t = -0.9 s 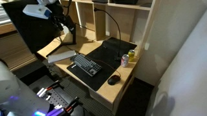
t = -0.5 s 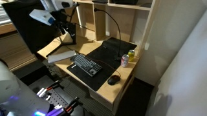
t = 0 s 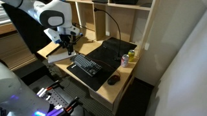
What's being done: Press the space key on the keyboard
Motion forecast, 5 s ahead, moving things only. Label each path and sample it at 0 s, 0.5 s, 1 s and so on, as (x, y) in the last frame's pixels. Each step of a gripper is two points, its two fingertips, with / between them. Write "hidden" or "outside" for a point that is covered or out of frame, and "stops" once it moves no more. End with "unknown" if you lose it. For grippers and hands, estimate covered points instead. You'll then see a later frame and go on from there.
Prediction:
gripper: (70, 54)/(64, 48) (68, 58)/(64, 51) (67, 63)/(66, 56) (68, 65)/(70, 58) (70, 65)/(72, 58) (70, 65)/(73, 59) (71, 65)/(74, 60) (70, 65)/(75, 60) (70, 65)/(75, 60) (72, 66)/(77, 61) (73, 69)/(78, 63)

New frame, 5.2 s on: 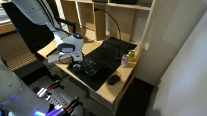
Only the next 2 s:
gripper: (72, 69)/(77, 63) (68, 70)/(74, 64) (68, 71)/(74, 64) (70, 73)/(76, 66) (70, 73)/(75, 66)

